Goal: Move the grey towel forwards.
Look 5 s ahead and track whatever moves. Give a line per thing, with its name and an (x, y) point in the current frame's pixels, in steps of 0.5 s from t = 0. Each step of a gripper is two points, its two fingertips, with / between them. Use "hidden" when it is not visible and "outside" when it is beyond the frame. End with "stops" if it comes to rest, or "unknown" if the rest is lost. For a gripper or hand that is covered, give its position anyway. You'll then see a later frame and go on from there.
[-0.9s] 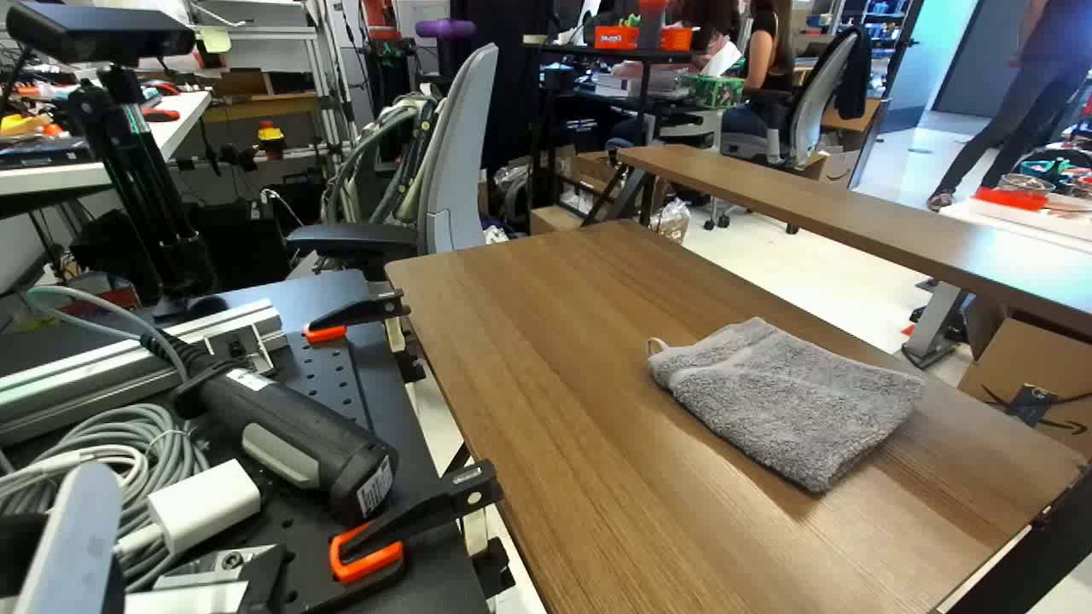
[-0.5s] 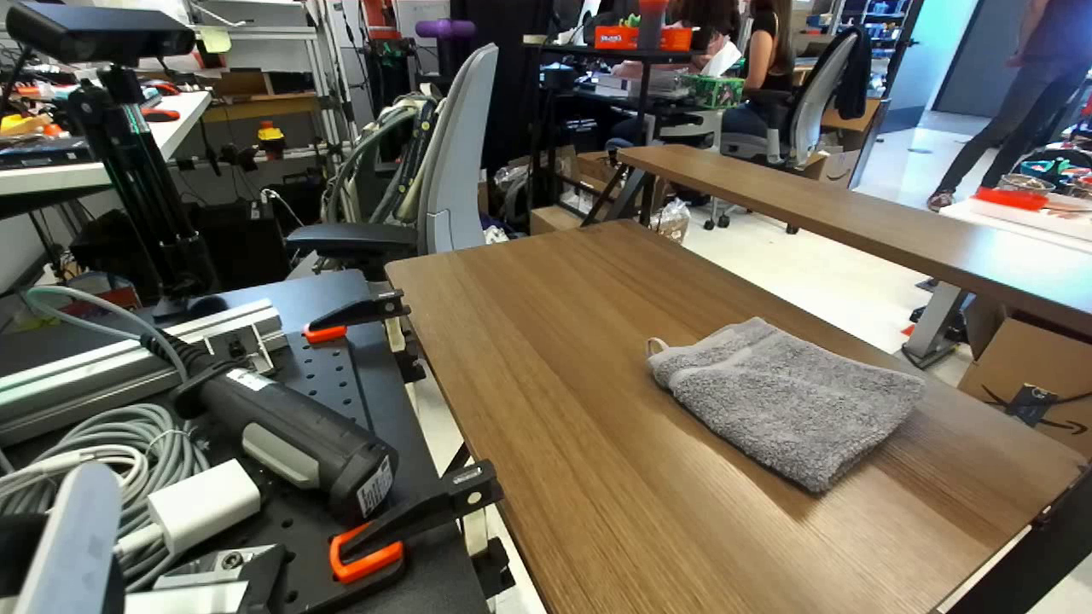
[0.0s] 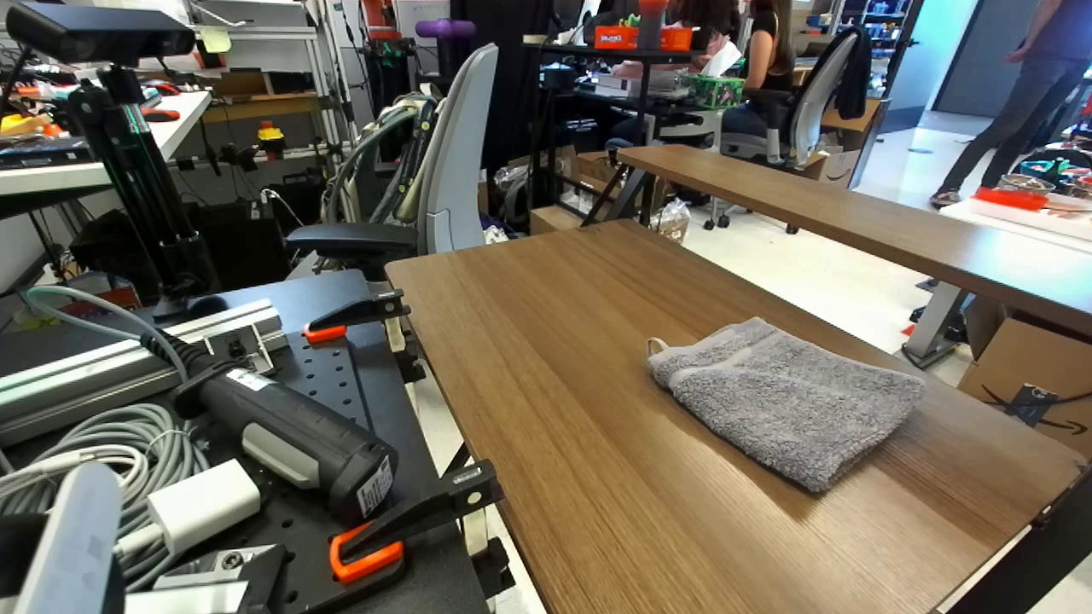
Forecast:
grey towel: (787, 397) (787, 397) (787, 397) (787, 397) (787, 397) (787, 397) (787, 397) (787, 398) (764, 397) (687, 387) (595, 376)
gripper: outside outside (510, 37)/(466, 60) (646, 101)/(594, 113) (755, 227)/(698, 215) (803, 329)/(750, 297) (796, 376)/(756, 332) (795, 420)/(759, 368) (782, 436)/(746, 382) (691, 429)/(663, 377) (576, 407)/(557, 360)

